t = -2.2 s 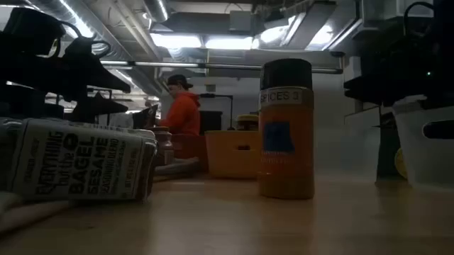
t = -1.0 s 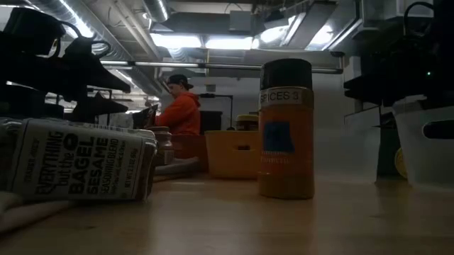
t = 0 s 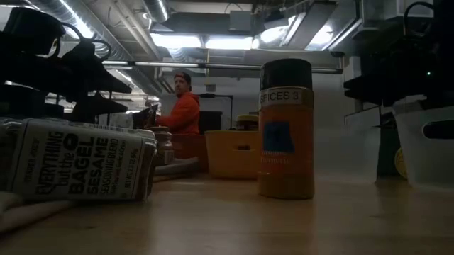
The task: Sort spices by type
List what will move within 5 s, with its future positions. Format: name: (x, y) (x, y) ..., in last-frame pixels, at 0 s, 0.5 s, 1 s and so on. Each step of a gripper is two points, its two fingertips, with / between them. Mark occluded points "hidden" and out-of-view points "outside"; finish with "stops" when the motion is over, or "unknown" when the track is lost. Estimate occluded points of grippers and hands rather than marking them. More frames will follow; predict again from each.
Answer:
red-brown spice jar: (148, 127) (148, 127) (148, 127) (148, 127) (148, 127) (148, 127) (156, 116) (164, 101) (160, 109) (152, 136) (150, 140)
robot's left gripper: (126, 109)/(130, 93) (135, 68)/(136, 54) (152, 86)/(151, 79) (157, 91)/(156, 84) (151, 102)/(147, 100) (147, 134)/(142, 134) (146, 135)/(145, 135) (169, 93)/(169, 93) (151, 106)/(152, 106) (150, 130)/(152, 130) (156, 108)/(162, 108)
robot's right gripper: (345, 87)/(347, 95) (345, 76)/(346, 89) (345, 66)/(346, 80) (345, 71)/(346, 84) (345, 82)/(347, 94) (345, 82)/(347, 94) (345, 82)/(347, 94) (345, 82)/(347, 94) (347, 62)/(345, 78) (336, 48)/(335, 65) (289, 56)/(288, 70)

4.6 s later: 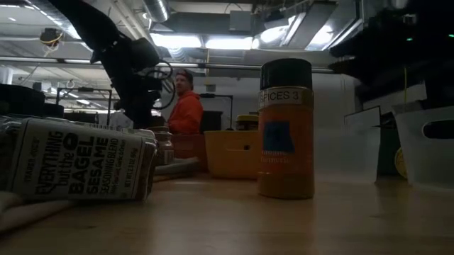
dark jar with yellow lid: (248, 140) (248, 140) (248, 140) (248, 140) (248, 140) (249, 128) (249, 108) (254, 100) (263, 120) (266, 137) (266, 137)
robot's left gripper: (149, 130)/(153, 130) (154, 104)/(161, 103) (146, 95)/(152, 93) (151, 92)/(156, 90) (153, 92)/(158, 89) (153, 92)/(158, 89) (153, 92)/(158, 89) (153, 92)/(158, 89) (153, 92)/(158, 89) (155, 90)/(160, 88) (157, 81)/(160, 77)
robot's right gripper: (328, 51)/(328, 67) (280, 58)/(278, 71) (246, 87)/(244, 91) (245, 107)/(244, 109) (247, 116)/(247, 116) (242, 132)/(241, 132) (241, 113)/(241, 114) (245, 77)/(247, 79) (253, 115)/(257, 116) (254, 124)/(259, 124) (258, 128)/(263, 127)

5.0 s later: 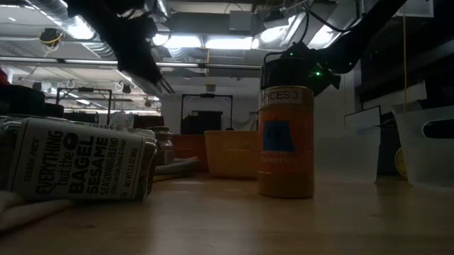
small bottle of pale spice: (52, 133) (52, 133) (52, 133) (52, 133) (52, 133) (52, 133) (52, 133) (52, 133) (54, 133) (58, 134) (62, 134)
robot's left gripper: (157, 81)/(160, 77) (140, 69)/(142, 62) (117, 78)/(119, 71) (63, 92)/(66, 87) (58, 95)/(63, 89) (47, 102)/(51, 99) (35, 110)/(42, 109) (36, 110)/(42, 110) (35, 114)/(41, 116) (38, 120)/(40, 122) (46, 122)/(48, 123)
robot's right gripper: (258, 128)/(263, 127) (259, 128)/(265, 127) (258, 128)/(266, 126) (258, 128)/(266, 127) (258, 128)/(266, 127) (258, 128)/(266, 127) (258, 128)/(266, 127) (258, 128)/(266, 126) (258, 128)/(266, 126) (258, 128)/(266, 126) (258, 108)/(267, 108)

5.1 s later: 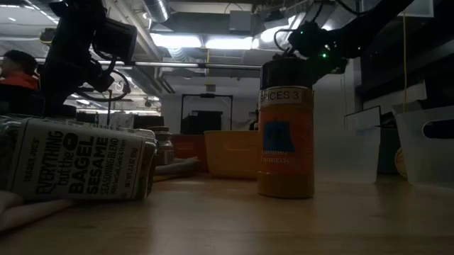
small bottle of pale spice: (62, 135) (78, 136) (88, 136) (92, 132) (152, 92) (213, 85) (247, 69) hidden hidden hidden hidden
translucent white plastic bin: (335, 154) (335, 154) (335, 154) (335, 154) (335, 154) (335, 154) (335, 154) (334, 154) (332, 154) (326, 154) (326, 155)
robot's left gripper: (47, 123)/(49, 123) (65, 127)/(68, 127) (85, 129)/(89, 127) (89, 123)/(92, 121) (154, 77)/(159, 69) (202, 92)/(208, 84) (240, 70)/(244, 58) (285, 74)/(288, 62) (281, 114)/(284, 106) stops
robot's right gripper: (258, 103)/(267, 103) (254, 89)/(258, 95) (254, 89)/(258, 95) (260, 66)/(263, 73) (276, 53)/(275, 65) (276, 50)/(275, 63) (278, 53)/(276, 66) (284, 48)/(283, 61) (301, 57)/(299, 71) (304, 60)/(301, 75) (309, 65)/(306, 79)

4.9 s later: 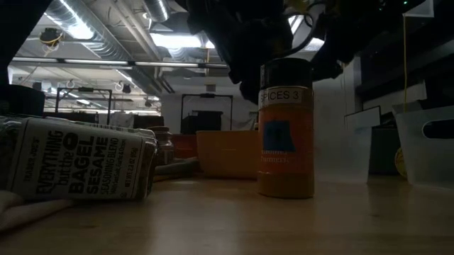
brown spice jar with yellow lid: (413, 161) (413, 161) (413, 161) (413, 161) (413, 161) (413, 161) (413, 161) (412, 161) (410, 161) (396, 145) (364, 105)
robot's left gripper: (281, 116)/(281, 108) (287, 112)/(287, 103) (282, 81)/(281, 69) (273, 65)/(273, 53) (273, 65)/(273, 53) (273, 65)/(273, 53) (273, 65)/(273, 53) (273, 65)/(273, 53) (273, 65)/(273, 53) (273, 65)/(273, 53) (264, 46)/(264, 33)
robot's right gripper: (309, 64)/(306, 79) (309, 65)/(306, 79) (329, 60)/(324, 77) (386, 65)/(369, 86) (416, 112)/(401, 118) (434, 139)/(414, 139) (433, 150)/(411, 149) (429, 156)/(406, 154) (433, 174)/(410, 168) (423, 166)/(408, 164) (377, 111)/(365, 113)

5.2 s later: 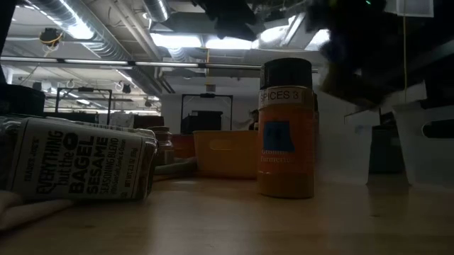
brown spice jar with yellow lid: (351, 89) (313, 94) (275, 99) (244, 105) (246, 118) (247, 127) (248, 136) (247, 142) (245, 144) stops
robot's left gripper: (255, 39)/(255, 25) (226, 36)/(228, 23) (216, 46)/(219, 35) (219, 81)/(225, 76) (218, 109)/(226, 109) (226, 114)/(235, 114) (232, 117)/(241, 117) (231, 107)/(240, 107) (228, 87)/(236, 85) (217, 80)/(224, 74) (189, 87)/(185, 75)
robot's right gripper: (337, 85)/(329, 87) (249, 39)/(250, 41) (245, 69)/(251, 72) (234, 95)/(242, 98) (235, 106)/(243, 108) (237, 115)/(246, 117) (238, 121)/(247, 122) (237, 119)/(247, 121) (237, 113)/(247, 114) (235, 94)/(245, 98) (250, 47)/(256, 56)

